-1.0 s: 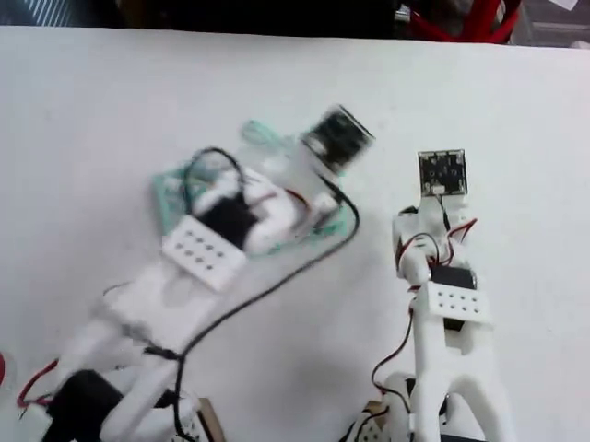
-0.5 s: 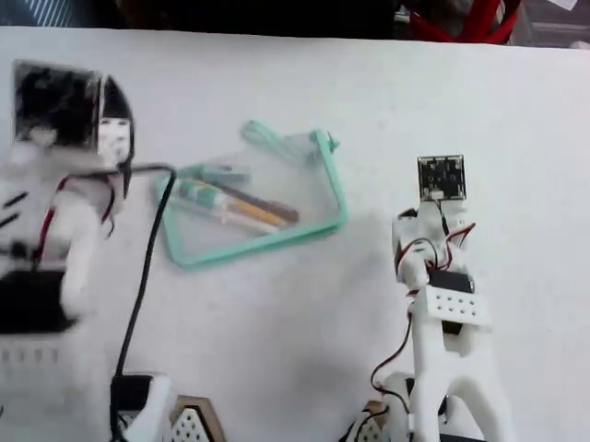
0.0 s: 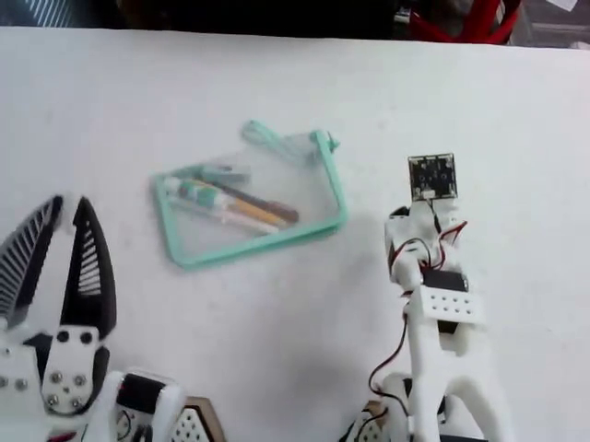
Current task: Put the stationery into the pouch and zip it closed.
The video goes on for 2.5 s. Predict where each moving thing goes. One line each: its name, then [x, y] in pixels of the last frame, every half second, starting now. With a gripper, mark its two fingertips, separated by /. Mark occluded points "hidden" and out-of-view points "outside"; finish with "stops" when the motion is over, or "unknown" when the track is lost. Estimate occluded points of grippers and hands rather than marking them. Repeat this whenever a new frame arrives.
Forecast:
left gripper: [60, 195]/[83, 196] [78, 192]/[99, 192] [97, 188]/[114, 188] [125, 188]/[140, 188] [160, 203]/[175, 204] [166, 247]/[181, 250]
right gripper: [407, 210]/[440, 206] [410, 225]/[448, 216] [414, 240]/[455, 226] [398, 237]/[436, 222] [365, 222]/[394, 212] [383, 262]/[415, 255]

